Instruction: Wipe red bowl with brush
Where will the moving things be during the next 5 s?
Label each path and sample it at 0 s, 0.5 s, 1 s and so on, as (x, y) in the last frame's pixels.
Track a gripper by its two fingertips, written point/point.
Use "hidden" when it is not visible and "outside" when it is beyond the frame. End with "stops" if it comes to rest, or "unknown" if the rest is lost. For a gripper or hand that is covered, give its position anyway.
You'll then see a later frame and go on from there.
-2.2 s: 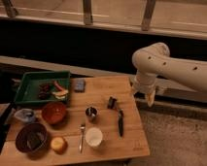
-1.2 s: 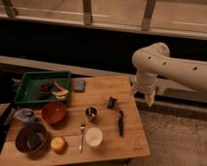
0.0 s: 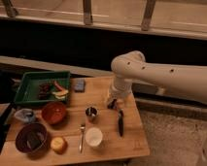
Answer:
black dish brush: (118, 116) (118, 116) (118, 116) (118, 116) (118, 116) (118, 116) (119, 116) (120, 116) (120, 113) (119, 106) (118, 100)
robot's right gripper: (108, 104)/(127, 106) (108, 104)/(128, 106) (110, 108)/(128, 109) (114, 104)/(132, 104) (115, 105)/(133, 105) (116, 112)/(133, 112) (121, 116)/(131, 117) (124, 117)/(126, 117) (124, 115)/(125, 115) (124, 111)/(125, 111) (124, 103)/(125, 103)

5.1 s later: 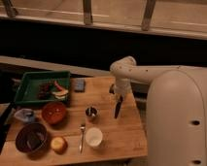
black dish brush: (117, 99) (101, 95) (89, 98) (85, 101) (81, 102) (69, 107) (57, 116) (58, 112) (57, 111) (59, 113) (63, 110)
robot's right gripper: (123, 101)/(124, 101) (108, 95)/(110, 95) (94, 97)/(95, 96) (91, 100)/(93, 100) (86, 101)/(87, 100) (75, 103)/(76, 102) (64, 113)/(65, 112) (68, 110)/(69, 109) (63, 107)/(64, 107) (65, 111)/(66, 110) (71, 106)/(73, 105)

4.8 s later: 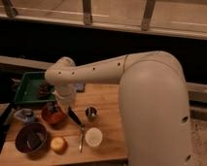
black dish brush: (65, 112) (61, 108) (64, 113) (67, 109) (60, 108) (65, 112) (64, 107) (62, 106) (62, 106) (62, 107) (59, 108)
red bowl: (54, 113) (54, 113) (54, 113) (55, 113) (55, 113) (55, 113) (55, 113) (55, 113) (55, 113) (55, 113) (50, 113)
robot's right gripper: (71, 109)/(72, 108) (67, 105)/(68, 104) (68, 110)/(69, 109) (76, 108)/(77, 107) (66, 104)/(67, 103) (69, 110)/(70, 109) (71, 105)/(72, 104) (60, 105)/(61, 104) (69, 109)/(70, 108) (71, 106)/(72, 105) (62, 104)/(63, 103)

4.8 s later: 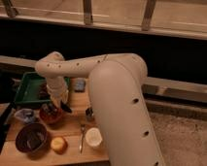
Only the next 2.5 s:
black dish brush: (57, 107) (60, 109) (71, 110) (60, 109) (61, 111) (69, 112)
red bowl: (51, 113) (47, 113) (57, 112) (56, 112) stops
robot's right gripper: (64, 104)/(65, 103) (66, 106)/(67, 105) (77, 108)/(78, 107) (67, 106)/(68, 105) (68, 108)/(69, 107) (75, 109)/(76, 108)

